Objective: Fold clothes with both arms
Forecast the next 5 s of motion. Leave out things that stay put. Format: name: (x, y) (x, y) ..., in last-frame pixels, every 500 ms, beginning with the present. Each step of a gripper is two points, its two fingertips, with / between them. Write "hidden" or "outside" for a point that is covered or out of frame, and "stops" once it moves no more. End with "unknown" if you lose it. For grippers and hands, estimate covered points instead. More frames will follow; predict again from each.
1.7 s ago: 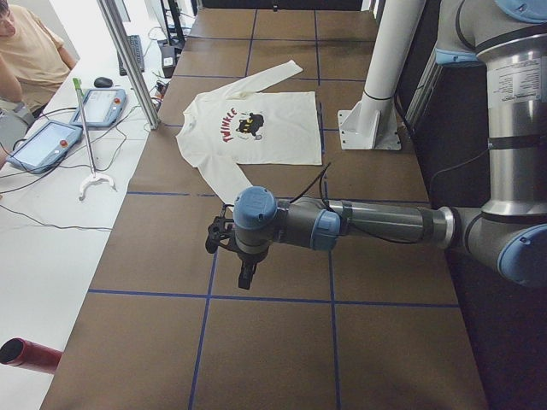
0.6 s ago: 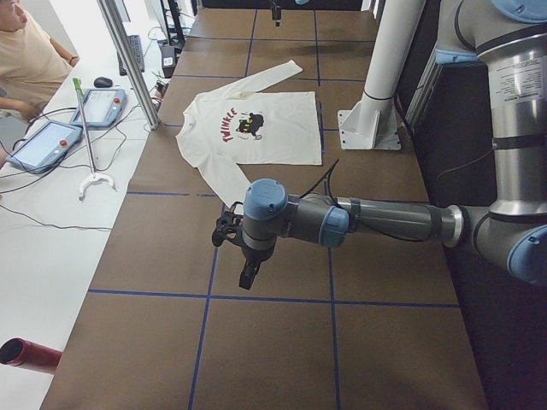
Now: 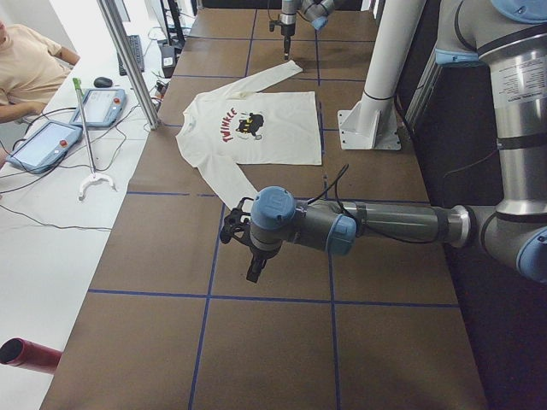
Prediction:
robot's left gripper: (255, 275)/(267, 247) (256, 274)/(268, 246) (256, 275)/(268, 246) (256, 275)/(268, 246) (255, 272)/(267, 243) (250, 267)/(263, 239) (241, 271)/(256, 243) (239, 269)/(253, 242) (241, 251)/(248, 224) (246, 247)/(247, 223) (263, 248)/(263, 228)
robot's right gripper: (286, 59)/(286, 53) (291, 65)/(293, 60) (291, 64)/(293, 60) (291, 63)/(292, 61) (289, 61)/(289, 61) (266, 67)/(266, 67) (248, 97)/(248, 97) (238, 139)/(239, 139) (235, 108)/(244, 105) (239, 66)/(248, 64) (246, 52)/(253, 49)

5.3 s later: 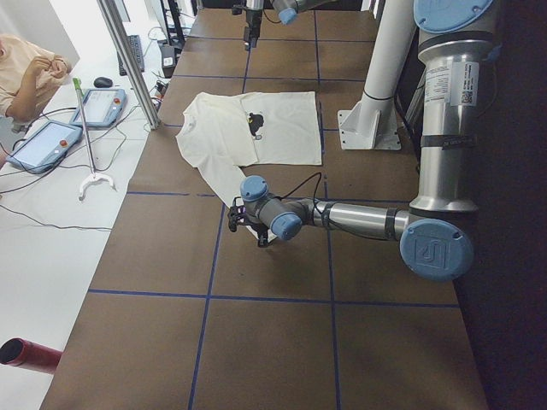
robot's left gripper: (266, 246)/(266, 234) (266, 244)/(266, 241) (265, 242)/(265, 239) (265, 249)/(266, 235) (267, 250)/(268, 237) (268, 237)/(268, 234) (265, 167)/(265, 167) (259, 103)/(259, 103) (249, 84)/(249, 84) (246, 83)/(246, 82) (243, 95)/(242, 82)
robot's right gripper: (247, 51)/(253, 48) (248, 50)/(254, 47) (249, 50)/(255, 47) (251, 48)/(257, 46) (252, 48)/(258, 45) (252, 48)/(258, 45) (253, 45)/(259, 42) (254, 35)/(259, 33) (255, 30)/(260, 27) (256, 29)/(261, 27) (260, 40)/(265, 36)

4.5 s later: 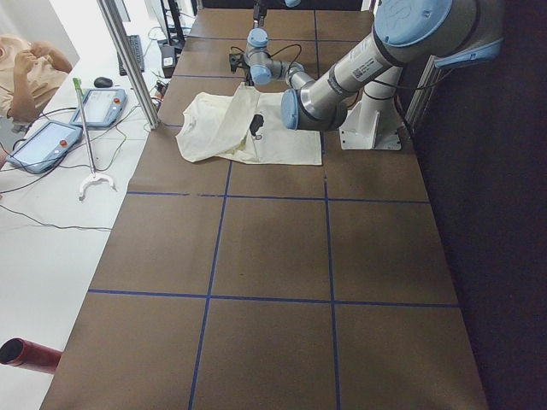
robot's left gripper: (246, 83)/(246, 82) (243, 95)/(242, 82) (251, 120)/(254, 104) (252, 129)/(256, 112) (252, 131)/(256, 114) (252, 132)/(256, 116) (252, 133)/(256, 116) (266, 143)/(266, 126) (310, 162)/(306, 148) (322, 166)/(318, 154) (320, 166)/(317, 155)
robot's right gripper: (256, 29)/(261, 27) (260, 40)/(265, 36) (285, 77)/(291, 71) (308, 89)/(315, 83) (313, 97)/(320, 91) (310, 97)/(316, 92) (311, 93)/(311, 93) stops

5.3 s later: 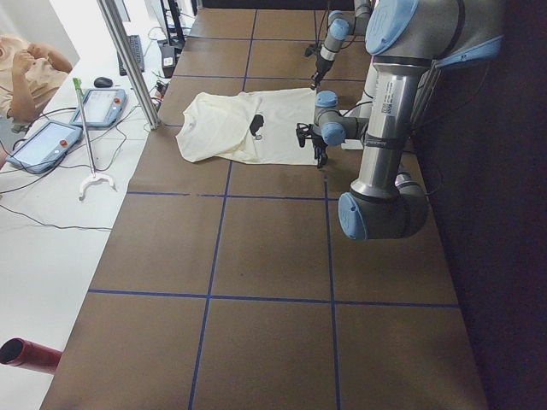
cream long-sleeved shirt: (249, 126) (251, 126) (253, 125) (255, 124) (249, 124) (241, 125) (235, 125) stops
robot's left gripper: (319, 168)/(316, 158) (318, 164)/(318, 163) (323, 150)/(322, 150) (319, 138)/(319, 138) (266, 136)/(266, 136) (226, 143)/(226, 143) (211, 149)/(211, 148) (207, 152)/(206, 150) (212, 155)/(211, 150) stops
robot's right gripper: (312, 90)/(312, 89) (312, 90)/(313, 90) (319, 86)/(320, 86) (319, 75)/(319, 75) (277, 77)/(277, 77) (241, 77)/(241, 77) (227, 83)/(227, 83) (221, 88)/(221, 88) (226, 80)/(230, 77) (251, 77)/(258, 74) (262, 89)/(270, 86)

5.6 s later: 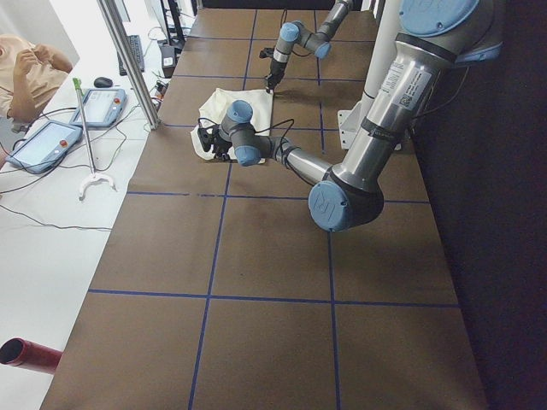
cream long-sleeved shirt: (234, 126) (256, 117) (277, 109) (291, 104) (296, 103) (297, 102) (293, 105) (280, 111) (268, 118) (263, 120) (260, 121)
robot's left gripper: (216, 158)/(214, 153) (216, 157)/(215, 152) (225, 146)/(224, 142) (251, 132)/(250, 127) (280, 137)/(277, 132) (287, 146)/(280, 136) (287, 144)/(284, 140) (265, 141)/(264, 140) (220, 133)/(220, 132) (211, 125)/(210, 121) (225, 126)/(222, 116)
robot's right gripper: (266, 93)/(272, 90) (275, 89)/(275, 89) (321, 71)/(321, 71) (331, 72)/(334, 70) (295, 63)/(304, 61) (288, 64)/(299, 61) (287, 66)/(297, 63) (284, 67)/(294, 65) (281, 74)/(291, 73) (286, 82)/(295, 80) (298, 99)/(307, 94)

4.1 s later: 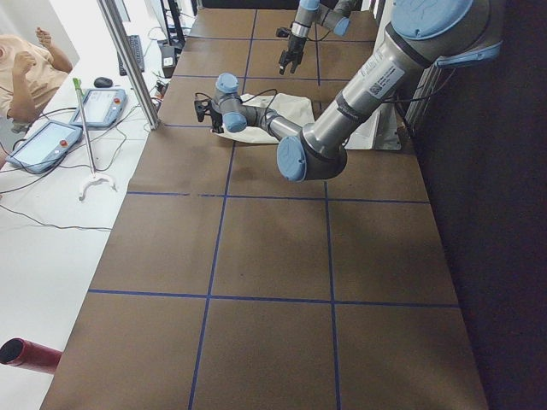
robot's left gripper: (216, 132)/(215, 131) (214, 124)/(212, 119) (225, 126)/(223, 116) (226, 127)/(223, 117) (226, 130)/(223, 120) (227, 131)/(224, 120) (269, 130)/(264, 119) (312, 142)/(305, 132) (320, 146)/(313, 136) (318, 146)/(313, 139) (314, 138)/(314, 138)
robot's right gripper: (281, 75)/(291, 73) (288, 85)/(297, 83) (299, 101)/(307, 95) (301, 105)/(308, 99) (302, 107)/(304, 104) (302, 103)/(302, 103) (304, 95)/(304, 95) stops

